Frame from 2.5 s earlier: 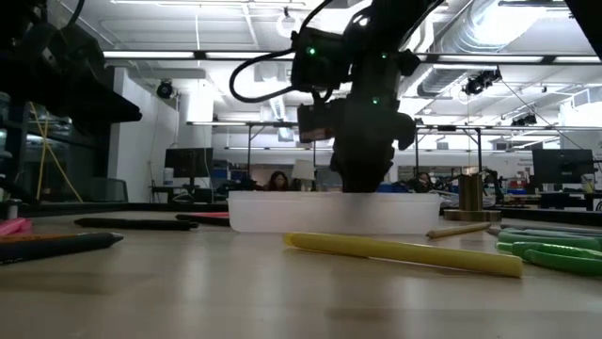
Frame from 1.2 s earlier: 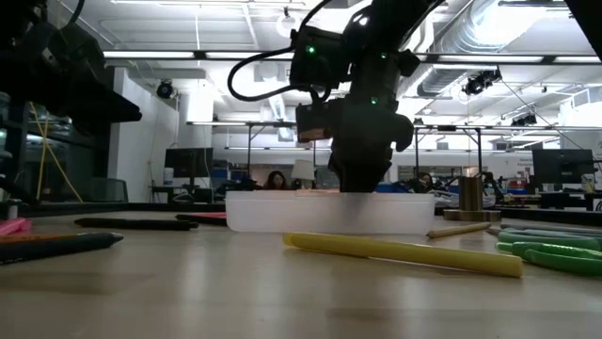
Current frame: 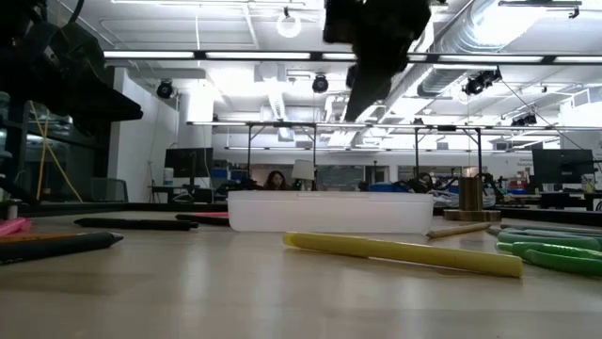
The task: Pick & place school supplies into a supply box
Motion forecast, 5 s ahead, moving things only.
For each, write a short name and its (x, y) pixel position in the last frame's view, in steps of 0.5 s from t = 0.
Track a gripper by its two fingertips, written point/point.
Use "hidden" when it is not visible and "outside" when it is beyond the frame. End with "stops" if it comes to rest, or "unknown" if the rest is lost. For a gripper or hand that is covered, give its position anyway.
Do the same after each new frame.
robot's right gripper: (348, 111)/(347, 117) (409, 80)/(406, 89) (451, 57)/(445, 71) (501, 44)/(498, 61) (500, 52)/(512, 64) (515, 57)/(535, 65) (522, 60)/(542, 67) (529, 87)/(551, 92) (523, 95)/(545, 100) (520, 96)/(542, 100) (527, 132)/(549, 134)

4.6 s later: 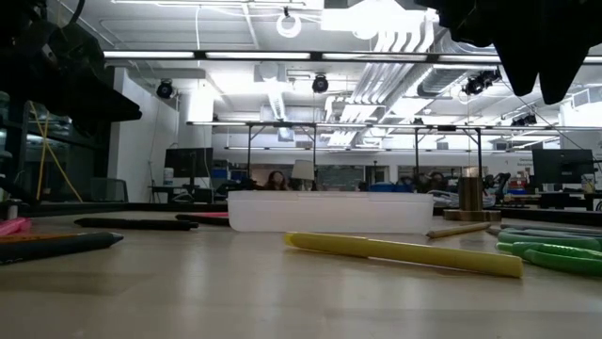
robot's right gripper: (520, 96)/(541, 101) (528, 139)/(551, 141) (530, 156)/(552, 157) (549, 172)/(573, 171) (550, 204)/(575, 205) (542, 231)/(568, 233) (540, 231)/(566, 232) (540, 231)/(565, 232) (552, 261)/(580, 265) (557, 265)/(574, 266) (552, 263)/(568, 265)

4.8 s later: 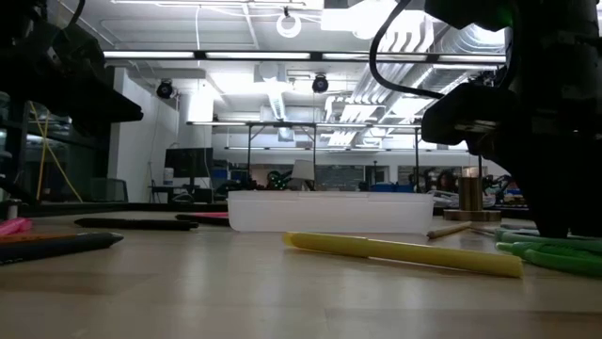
green-handled scissors: (542, 240) (542, 239) (544, 238) (545, 236) (547, 222) (551, 167) (523, 113) (416, 49) (367, 2) hidden hidden
robot's left gripper: (143, 119)/(140, 112) (143, 119)/(140, 112) (143, 119)/(140, 112) (143, 119)/(140, 112) (143, 119)/(140, 112) (143, 119)/(140, 112) (143, 119)/(140, 112) (144, 117)/(141, 110) (147, 104)/(145, 94) (154, 64)/(150, 52) (173, 34)/(168, 19)
robot's right gripper: (555, 265)/(574, 267) (555, 264)/(573, 266) (553, 247)/(568, 249) (551, 245)/(567, 247) (553, 225)/(569, 227) (557, 165)/(572, 168) (508, 111)/(520, 116) (402, 35)/(409, 44) outside outside outside

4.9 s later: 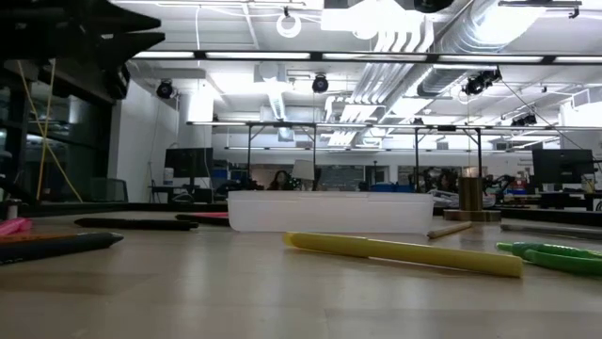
green-handled scissors: hidden hidden hidden (309, 5) (310, 14) (310, 24) (311, 31) (313, 37) (315, 42) (317, 55) (318, 69)
robot's left gripper: (168, 37)/(163, 22) (195, 8)/outside outside outside outside outside (306, 21)/(309, 5) (306, 26)/(309, 11) (303, 37)/(307, 23) (302, 45)/(306, 32) (302, 47)/(306, 34)
robot's right gripper: outside outside outside outside outside/(303, 1) (302, 18)/(306, 29) (305, 25)/(309, 35) (307, 31)/(311, 41) (307, 32)/(311, 41) (307, 44)/(311, 53) (310, 63)/(314, 71)

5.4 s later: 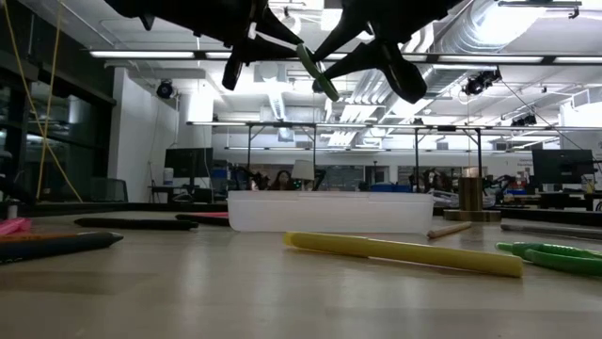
green-handled scissors: (317, 72) (296, 81) (295, 80) (294, 78) (293, 77) (293, 77) (293, 79) (295, 85) (297, 89) stops
robot's left gripper: (301, 53)/(306, 41) (299, 58)/(304, 45) (297, 64)/(302, 52) (295, 67)/(301, 55) (295, 68)/(300, 56) (294, 68)/(300, 57) (296, 65)/(301, 53) (295, 65)/(301, 54) (297, 58)/(302, 47) (297, 57)/(303, 45) (295, 62)/(303, 46)
robot's right gripper: (309, 64)/(313, 72) (288, 73)/(292, 81) (287, 71)/(291, 79) (286, 68)/(290, 76) (285, 67)/(290, 75) (285, 67)/(290, 75) (286, 70)/(290, 78) (287, 76)/(292, 83) (290, 83)/(295, 90) stops

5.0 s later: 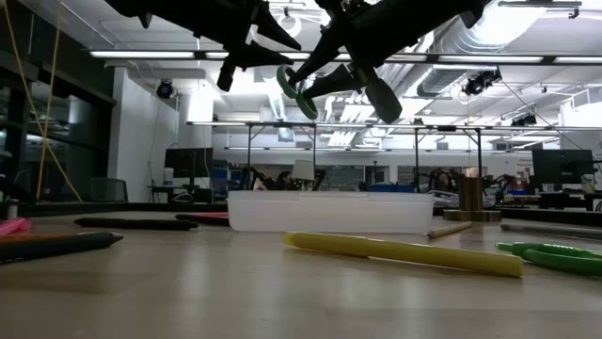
green-handled scissors: (297, 89) (291, 95) (290, 95) (289, 94) (277, 102) (272, 101) (269, 98) (265, 95) (251, 53) (242, 23) (252, 39)
robot's left gripper: (295, 62)/(303, 46) (297, 76)/(310, 52) (312, 84)/(327, 65) (316, 84)/(326, 74) (320, 83)/(320, 83) (315, 89)/(315, 89) (310, 91)/(310, 90) (319, 76)/(319, 75) (326, 38)/(326, 38) outside (341, 7)/(341, 6)
robot's right gripper: (290, 83)/(295, 90) (280, 90)/(285, 98) (280, 91)/(285, 98) (280, 91)/(285, 98) (280, 91)/(282, 95) (276, 82)/(277, 84) (309, 63)/(310, 63) (366, 13)/(366, 14) outside (405, 10)/(406, 11) (406, 13)/(407, 14)

